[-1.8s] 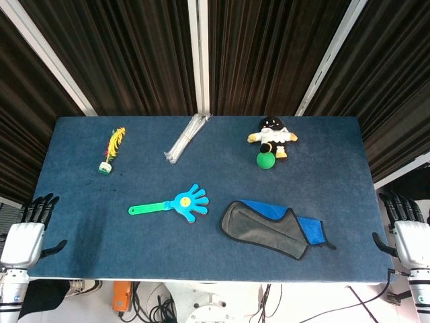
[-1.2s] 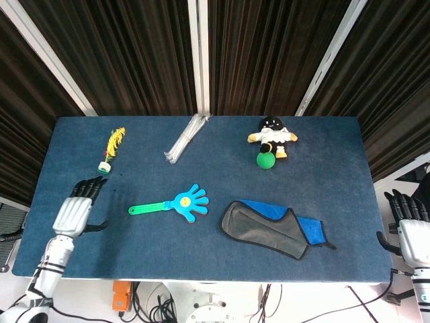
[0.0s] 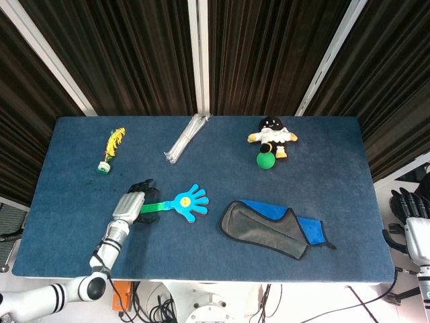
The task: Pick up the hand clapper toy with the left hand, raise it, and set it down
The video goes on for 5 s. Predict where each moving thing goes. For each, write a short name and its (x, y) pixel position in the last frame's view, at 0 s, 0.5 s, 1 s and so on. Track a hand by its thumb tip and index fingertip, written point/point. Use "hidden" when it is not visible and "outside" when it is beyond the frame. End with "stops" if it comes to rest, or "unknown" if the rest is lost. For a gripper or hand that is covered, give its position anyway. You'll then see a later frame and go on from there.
hand clapper toy: (172, 204) (172, 204) (172, 204) (169, 201) (165, 195) (162, 190) (160, 188) (157, 182) (153, 178) (145, 169) (128, 159)
left robot hand: (156, 217)/(153, 180) (161, 214)/(159, 180) (162, 211)/(160, 183) (158, 209)/(158, 190) (152, 203)/(154, 189) (149, 198)/(151, 185) (149, 199)/(151, 185) (150, 196)/(153, 182) (148, 190)/(145, 183) (146, 184)/(136, 183) (137, 180)/(131, 178)

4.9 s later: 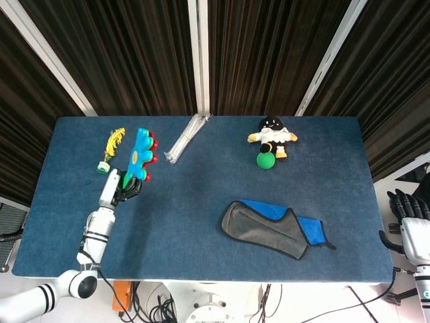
hand clapper toy: (137, 161) (91, 149) (152, 197) (146, 185) (88, 146) (140, 177) (139, 188) (105, 152) (125, 162) (152, 217) (148, 199)
left robot hand: (140, 182)/(135, 180) (124, 176)/(117, 170) (136, 201)/(137, 190) (137, 197)/(135, 186) (122, 176)/(114, 169) (132, 188)/(127, 183) (128, 196)/(129, 186) (124, 181)/(118, 173) (130, 182)/(122, 178) (130, 215)/(136, 204) (136, 206)/(136, 196)

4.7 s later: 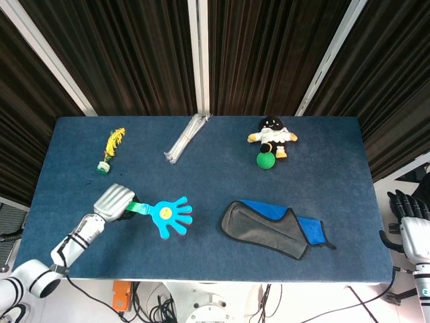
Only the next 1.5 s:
hand clapper toy: (154, 212) (145, 191) (159, 203) (161, 198)
left robot hand: (135, 213)/(138, 202) (137, 201)/(134, 192) (146, 209)/(146, 196) (143, 202)/(138, 167)

